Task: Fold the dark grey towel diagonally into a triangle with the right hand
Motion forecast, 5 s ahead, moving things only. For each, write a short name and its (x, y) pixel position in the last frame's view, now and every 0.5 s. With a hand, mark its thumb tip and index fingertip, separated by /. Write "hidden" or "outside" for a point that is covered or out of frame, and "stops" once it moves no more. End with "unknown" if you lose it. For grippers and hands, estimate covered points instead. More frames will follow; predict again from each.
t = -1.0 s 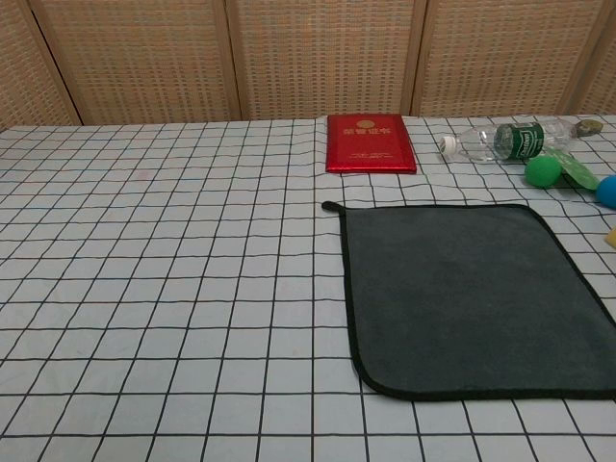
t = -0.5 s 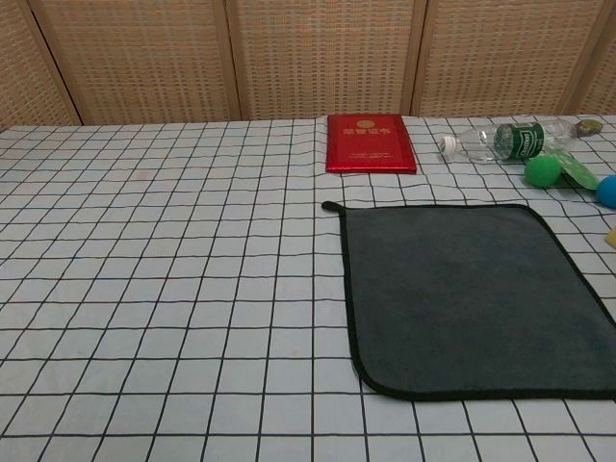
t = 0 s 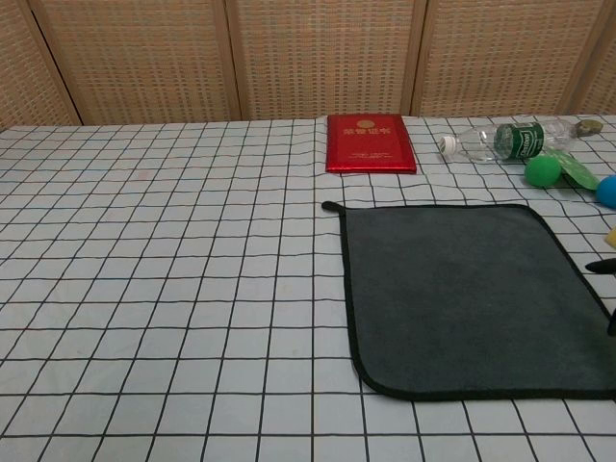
dark grey towel with yellow underside: (475, 302) (475, 302) (475, 302) (475, 301) (474, 300) (473, 298) (466, 296) (450, 288) (435, 277) (426, 270) (421, 266)
five-fingered robot hand: (614, 388)/(611, 334) (614, 392)/(597, 337) (614, 388)/(589, 335) (614, 373)/(584, 329) (614, 357)/(605, 336) (614, 347)/(614, 339) (601, 311)/(592, 306) (534, 240)/(523, 237) (460, 206)/(450, 203) (412, 198)/(404, 195) (393, 197)/(386, 193)

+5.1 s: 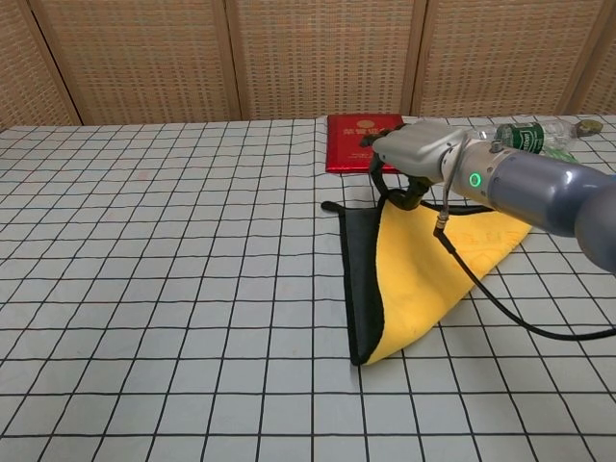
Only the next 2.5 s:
five-fingered robot hand: (391, 196)/(383, 193) (372, 196)/(365, 193) (363, 200)/(355, 197) (372, 224)/(332, 177) (372, 184)/(328, 122) (591, 172)/(537, 45)

